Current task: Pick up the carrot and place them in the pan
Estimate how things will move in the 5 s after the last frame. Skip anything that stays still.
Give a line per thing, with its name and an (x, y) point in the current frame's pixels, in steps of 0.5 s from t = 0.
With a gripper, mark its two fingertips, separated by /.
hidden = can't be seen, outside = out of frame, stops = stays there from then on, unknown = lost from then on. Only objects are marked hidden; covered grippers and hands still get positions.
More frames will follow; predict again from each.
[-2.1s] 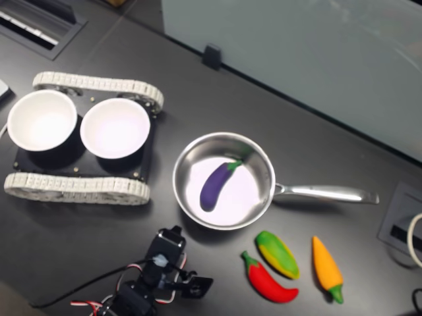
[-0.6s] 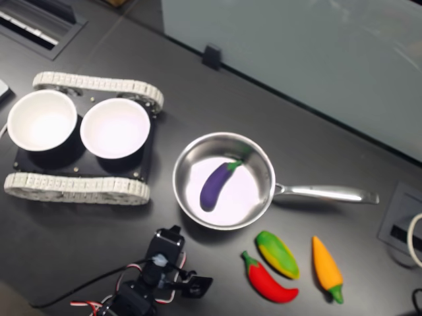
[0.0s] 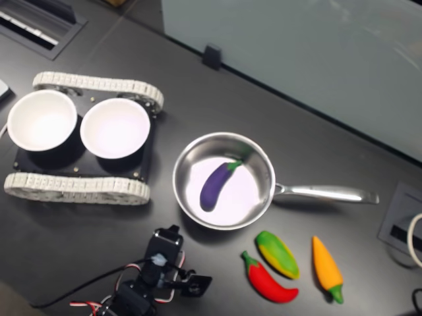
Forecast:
robot's right gripper: (179, 223)/(179, 223) (178, 224)/(177, 225) (184, 222)/(183, 222) (193, 220)/(192, 220) (205, 215)/(204, 216) (223, 217)/(221, 218) (251, 230)/(250, 230) (282, 241)/(280, 241) (309, 251)/(307, 251) (326, 253)/(319, 253) (364, 258)/(327, 256)

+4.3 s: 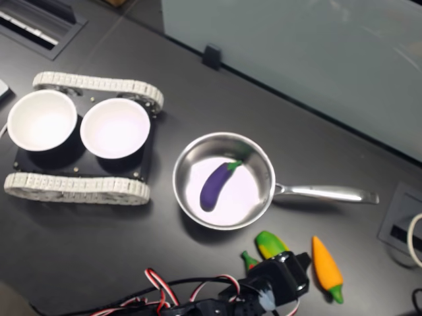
robot's right gripper: (318, 252)/(315, 252) (348, 256)/(328, 254) (371, 260)/(323, 257) (380, 261)/(324, 258) (372, 265)/(319, 261) (373, 269)/(321, 264) (363, 274)/(313, 267) (361, 275)/(312, 269) (360, 278)/(312, 271) (358, 282)/(311, 274) (363, 287)/(317, 278)

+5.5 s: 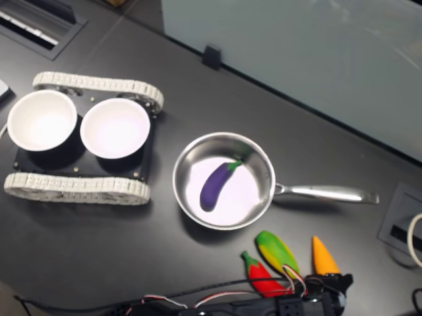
orange toy carrot: (328, 269) (328, 269) (326, 269) (322, 270) (319, 270) (337, 269) (347, 258) (338, 234) (312, 205) (279, 180) (255, 171)
robot's right gripper: (360, 285)/(317, 277) (360, 279)/(318, 273) (341, 275)/(317, 272) (323, 270)/(318, 269) (322, 271)/(318, 270) (356, 271)/(352, 270) (362, 267)/(357, 266) (357, 233)/(353, 232) (323, 198)/(319, 198) (282, 170)/(279, 171) (249, 158)/(246, 160)

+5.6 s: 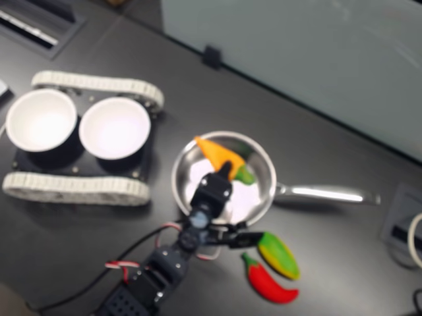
orange toy carrot: (225, 160) (222, 161) (222, 159) (217, 167) (235, 167) (239, 169) stops
robot's right gripper: (231, 158)/(229, 160) (228, 158)/(225, 161) (240, 150)/(226, 160) (236, 157)/(219, 170) (246, 170)/(218, 187) (257, 166)/(221, 185) (254, 166)/(222, 184) (221, 181)/(219, 182) (199, 178)/(198, 179) (187, 193)/(186, 194) (182, 202)/(181, 202)

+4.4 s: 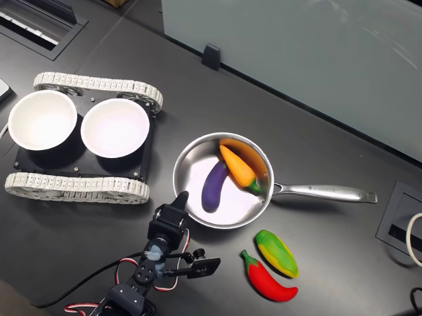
robot's right gripper: (189, 189)/(188, 189) (182, 201)/(181, 202) (182, 202)/(181, 203) (182, 202)/(181, 203) (182, 202)/(181, 203) (193, 197)/(192, 198) (186, 207)/(185, 207) (182, 217)/(181, 218) (181, 223)/(180, 223) (176, 225)/(175, 226) (174, 227)/(173, 228)

